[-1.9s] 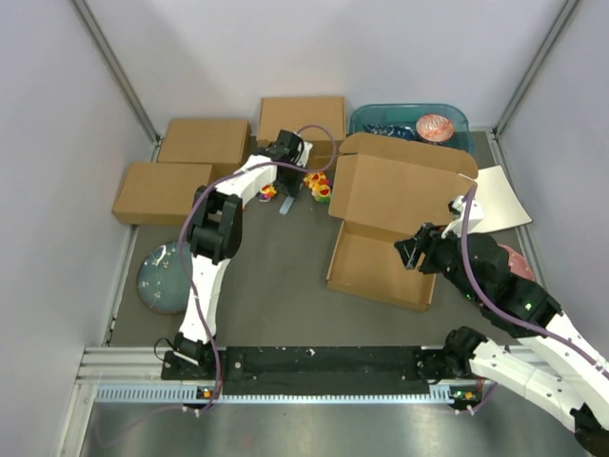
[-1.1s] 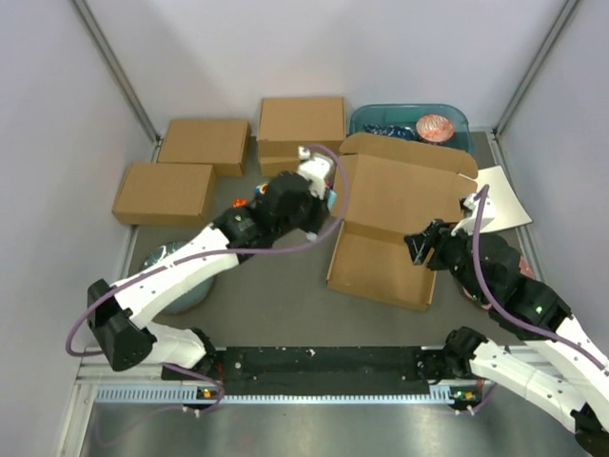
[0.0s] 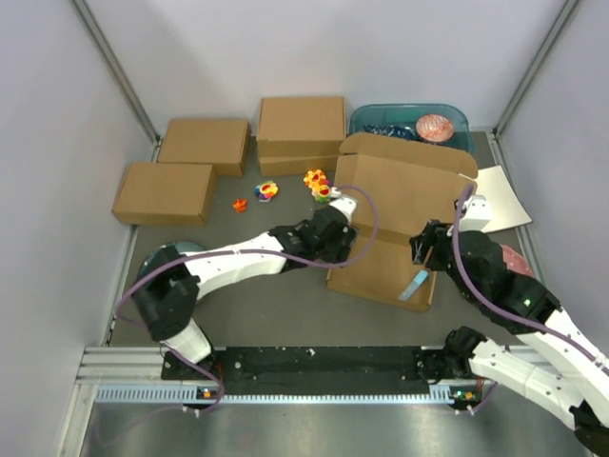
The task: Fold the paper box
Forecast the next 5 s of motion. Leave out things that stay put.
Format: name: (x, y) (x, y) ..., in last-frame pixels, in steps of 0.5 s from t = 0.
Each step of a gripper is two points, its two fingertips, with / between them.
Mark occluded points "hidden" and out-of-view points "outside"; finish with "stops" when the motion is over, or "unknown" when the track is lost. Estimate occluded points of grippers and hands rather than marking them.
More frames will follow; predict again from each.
brown cardboard box with hinged lid: (395, 221) (395, 221) (393, 223) (378, 228) (351, 231) (339, 230) stops
light blue stick: (414, 285) (414, 285) (408, 288) (387, 297) (367, 297) stops
robot's left gripper: (324, 242)/(344, 251) (317, 238)/(335, 245) (327, 256)/(340, 261) (304, 262)/(307, 263) (282, 287)/(283, 287) (266, 270)/(288, 272) (243, 190)/(270, 190) (262, 186)/(285, 191) (273, 193)/(283, 195) (280, 208)/(281, 208) (276, 214)/(276, 214)
robot's right gripper: (412, 238)/(434, 239) (409, 246)/(431, 247) (407, 252)/(428, 253) (405, 256)/(426, 257) (402, 255)/(422, 256) (404, 227)/(435, 228) (407, 198)/(433, 206) (400, 201)/(426, 208) (405, 207)/(431, 213) stops

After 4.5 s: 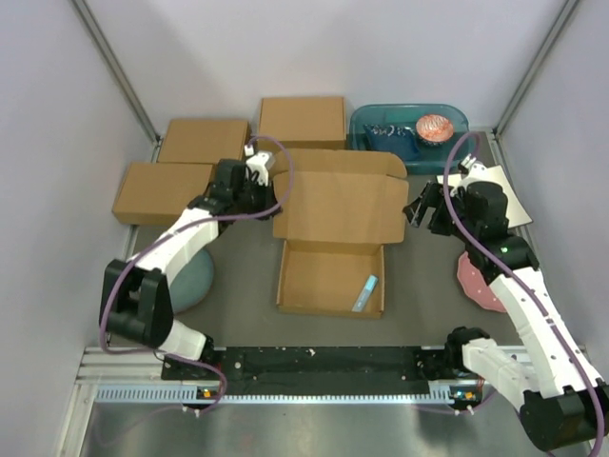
brown cardboard box with hinged lid: (336, 231) (335, 234) (335, 235) (333, 238) (331, 242) (332, 246) (332, 249) (333, 252) (334, 256) (335, 261) (336, 271)
light blue stick: (365, 293) (365, 293) (365, 293) (364, 296) (363, 300) (364, 304) (364, 308) (366, 310) (369, 313) stops
robot's left gripper: (280, 209)/(281, 209) (276, 214)/(276, 214) (278, 214)/(278, 214) (280, 218)/(280, 218) (280, 222)/(280, 222) (280, 225)/(280, 225) (280, 227)/(284, 228) (279, 224)/(287, 226) (282, 230)/(282, 230) (284, 237)/(284, 237) (284, 246)/(284, 246)
robot's right gripper: (406, 209)/(433, 214) (401, 211)/(427, 213) (393, 206)/(417, 208) (380, 211)/(390, 210) (383, 217)/(386, 217) (386, 230)/(388, 230) (385, 235)/(385, 235) (385, 236)/(385, 236) (385, 241)/(389, 241) (391, 246)/(391, 246) (390, 252)/(390, 252)

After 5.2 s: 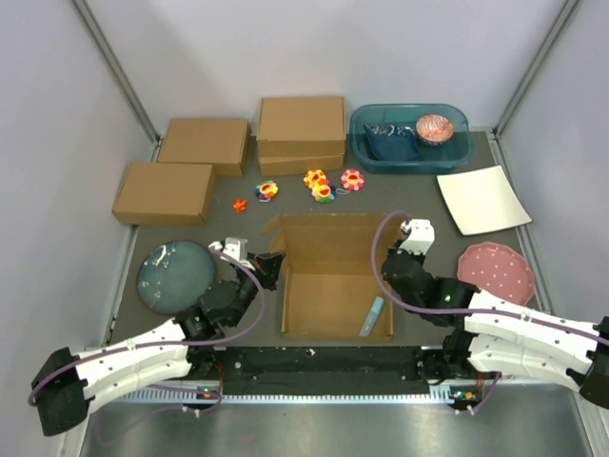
brown cardboard box with hinged lid: (337, 275) (339, 282) (342, 283) (342, 284) (345, 290) (343, 290) (342, 295) (343, 300) (343, 299) (336, 314) (333, 329)
light blue stick: (372, 316) (373, 318) (373, 319) hidden hidden hidden (378, 305) (378, 310) (379, 308) (372, 326) (361, 347)
robot's left gripper: (284, 252)/(284, 252) (285, 257)/(285, 257) (287, 256)/(287, 256) (290, 258)/(290, 258) (294, 269)/(294, 269) (291, 271)/(291, 271) (290, 275)/(290, 275) (290, 276)/(290, 276) (290, 276)/(290, 276) (292, 281)/(292, 281) (287, 298)/(293, 302)
robot's right gripper: (389, 255)/(389, 255) (389, 259)/(389, 259) (389, 263)/(389, 263) (389, 269)/(389, 269) (374, 289)/(389, 286) (370, 287)/(392, 282) (378, 278)/(402, 274) (381, 266)/(407, 260) (392, 241)/(421, 235) (358, 263)/(387, 253) (347, 284)/(374, 273)

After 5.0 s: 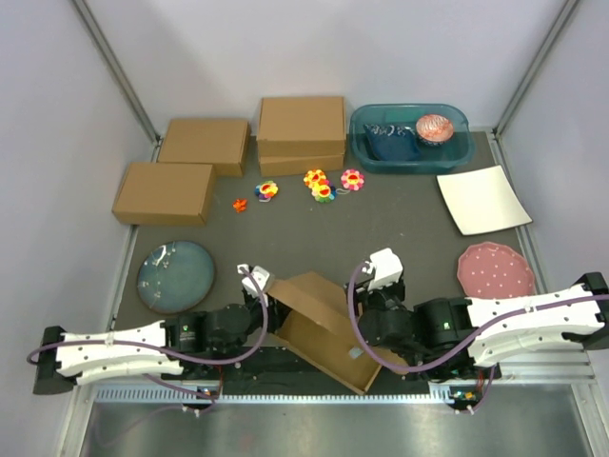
brown cardboard box with hinged lid: (333, 330) (331, 331) (324, 330) (317, 334) (317, 334) (319, 336) (321, 333) (327, 304) (330, 270) (334, 278) (337, 281)
robot's left gripper: (287, 298)/(293, 302) (265, 295)/(273, 298) (226, 279)/(234, 279) (219, 266)/(230, 264) (257, 273)/(281, 277) (274, 293)/(296, 299) (280, 303)/(300, 309) (279, 282)/(294, 282) (285, 254)/(292, 253) (289, 261)/(304, 259) (292, 268)/(305, 267)
robot's right gripper: (347, 284)/(373, 273) (346, 286)/(373, 276) (345, 288)/(371, 277) (319, 319)/(335, 303) (352, 293)/(383, 287) (363, 324)/(397, 326) (358, 334)/(388, 341) (359, 281)/(382, 288) (364, 239)/(382, 242) (366, 260)/(391, 265) (370, 263)/(395, 268)

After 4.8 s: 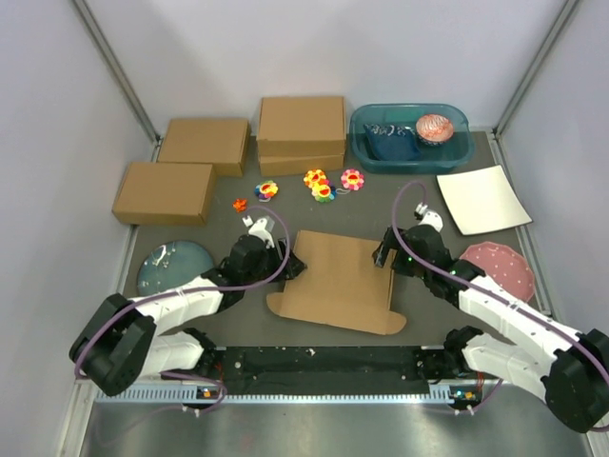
brown cardboard box with hinged lid: (338, 282) (336, 279) (328, 260) (329, 260) (330, 269) (332, 269) (332, 270) (332, 270) (332, 270) (335, 269) (336, 264)
robot's left gripper: (291, 267)/(305, 265) (291, 270)/(298, 268) (281, 254)/(288, 253) (281, 255)/(290, 253) (278, 264)/(293, 261) (282, 266)/(287, 265) (264, 250)/(276, 246) (276, 258)/(277, 258) (279, 266)/(279, 266) stops
robot's right gripper: (375, 254)/(403, 261) (371, 266)/(385, 269) (358, 242)/(371, 244) (357, 246)/(378, 250) (362, 259)/(385, 263) (363, 266)/(382, 271) (383, 258)/(401, 262) (389, 280)/(389, 280) (385, 276)/(385, 276) (388, 277)/(388, 277) (393, 258)/(393, 258)

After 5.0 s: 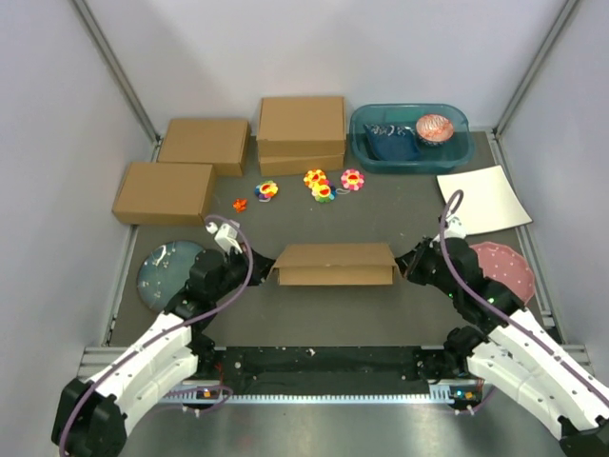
brown cardboard box with hinged lid: (336, 265) (338, 260) (337, 257) (333, 255) (333, 251) stops
robot's left gripper: (280, 262)/(280, 262) (280, 256)/(280, 256) (278, 245)/(278, 245) (275, 256)/(275, 256) (268, 249)/(275, 247) (231, 243)/(249, 237) (218, 240)/(237, 233) (217, 236)/(236, 230) (228, 223)/(247, 221) (253, 219)/(270, 224) (265, 221)/(270, 223)
robot's right gripper: (393, 260)/(393, 260) (392, 259)/(392, 259) (390, 260)/(390, 260) (388, 250)/(388, 250) (392, 239)/(399, 241) (416, 212)/(434, 216) (387, 239)/(404, 237) (391, 236)/(397, 236) (391, 235)/(393, 234) stops

